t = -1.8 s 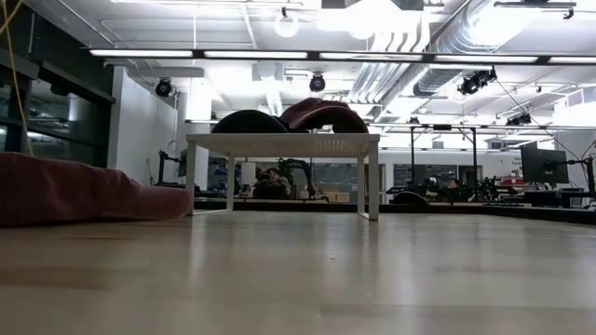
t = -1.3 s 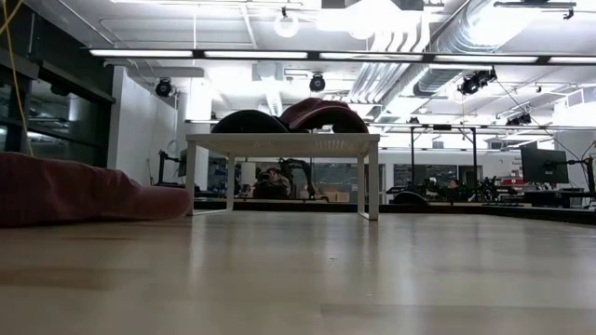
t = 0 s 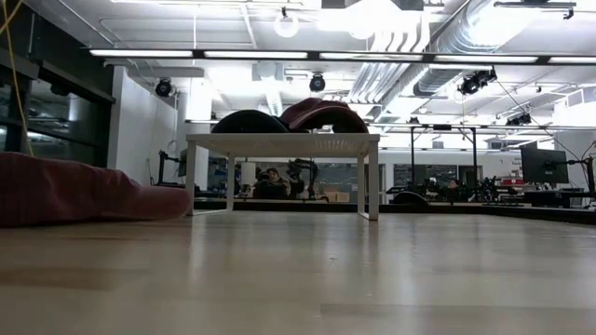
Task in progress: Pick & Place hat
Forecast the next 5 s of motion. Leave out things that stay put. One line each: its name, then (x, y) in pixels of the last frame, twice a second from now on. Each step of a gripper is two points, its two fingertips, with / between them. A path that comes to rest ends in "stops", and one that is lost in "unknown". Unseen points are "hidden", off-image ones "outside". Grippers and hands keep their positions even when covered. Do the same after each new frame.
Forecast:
dark blue-gray baseball cap: hidden hidden hidden hidden hidden hidden (304, 3) (277, 7) (281, 33) (272, 45) (253, 49)
robot's left gripper: outside outside outside outside outside outside outside outside outside (266, 9)/(267, 8) (249, 12)/(250, 11)

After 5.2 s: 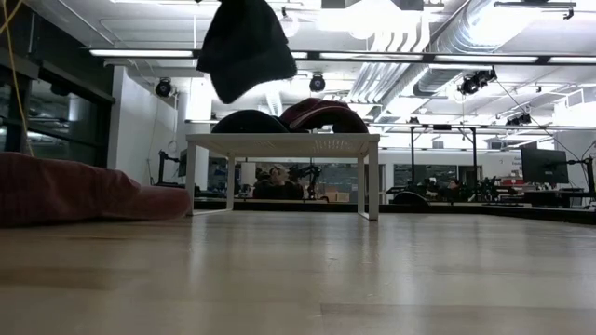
dark blue-gray baseball cap: (246, 50) (244, 65) (243, 76) (244, 84) (243, 85) (245, 88) (246, 91) (248, 93) (250, 95) (252, 97) (253, 99)
robot's left gripper: (245, 13)/(245, 13) (247, 31)/(247, 30) (249, 43)/(249, 43) (253, 56)/(253, 56) (253, 59)/(254, 59) (255, 59)/(255, 59) (257, 68)/(258, 68) (257, 68)/(258, 68) (261, 72)/(264, 72) (263, 78)/(266, 79) (260, 76)/(265, 80)
robot's right gripper: outside outside outside (363, 34)/(372, 42) (367, 95)/(382, 109) (370, 109)/(382, 126) (360, 113)/(372, 131) stops

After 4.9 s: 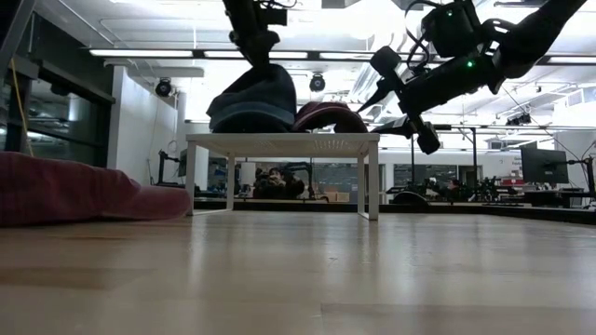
robot's left gripper: (264, 77)/(268, 80) (259, 66)/(266, 71) (254, 61)/(261, 66) (252, 53)/(260, 58) (254, 43)/(263, 48) (260, 31)/(270, 35) (263, 20)/(275, 18) (226, 27)/(242, 22) (174, 76)/(194, 76) (127, 105)/(149, 113) (93, 121)/(116, 134)
robot's right gripper: (356, 113)/(367, 132) (356, 113)/(367, 132) (356, 113)/(366, 132) (354, 110)/(365, 129) (353, 98)/(362, 118) (368, 33)/(371, 57) outside outside outside outside outside

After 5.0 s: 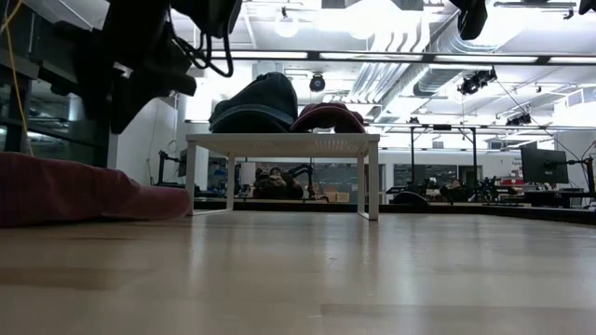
maroon baseball cap: (79, 191) (79, 191) (79, 191) (79, 191) (79, 191) (81, 187) (91, 185) (112, 184) (156, 171) (177, 169) (163, 178)
robot's left gripper: (93, 121)/(116, 134) (53, 132)/(87, 157) (51, 155)/(82, 177) (68, 172)/(90, 186) (72, 177)/(73, 178) (70, 174)/(70, 174) (120, 165)/(120, 165) (165, 160)/(165, 160) (214, 128)/(214, 128) (212, 126)/(212, 126) (154, 140)/(154, 140)
robot's right gripper: outside outside outside outside outside outside outside outside outside outside/(407, 23) (395, 80)/(377, 92)

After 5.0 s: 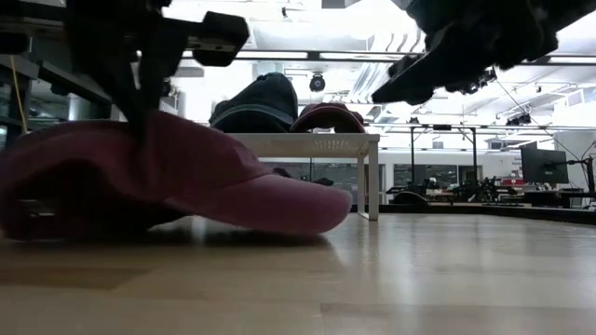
maroon baseball cap: (163, 178) (165, 178) (167, 179) (168, 179) (165, 178) (170, 166) (201, 109) (231, 51) (250, 17) hidden hidden
robot's left gripper: (154, 140)/(154, 140) (142, 143)/(142, 143) (150, 144)/(150, 144) (157, 143)/(157, 143) (157, 143)/(157, 143) (157, 145)/(155, 145) (213, 69)/(206, 66) outside outside outside outside
robot's right gripper: (395, 80)/(377, 92) (355, 115)/(365, 153) (342, 144)/(364, 181) (326, 166)/(349, 204) (318, 165)/(331, 192) (313, 152)/(313, 153) (315, 141)/(316, 142) (328, 24)/(328, 25) outside outside outside

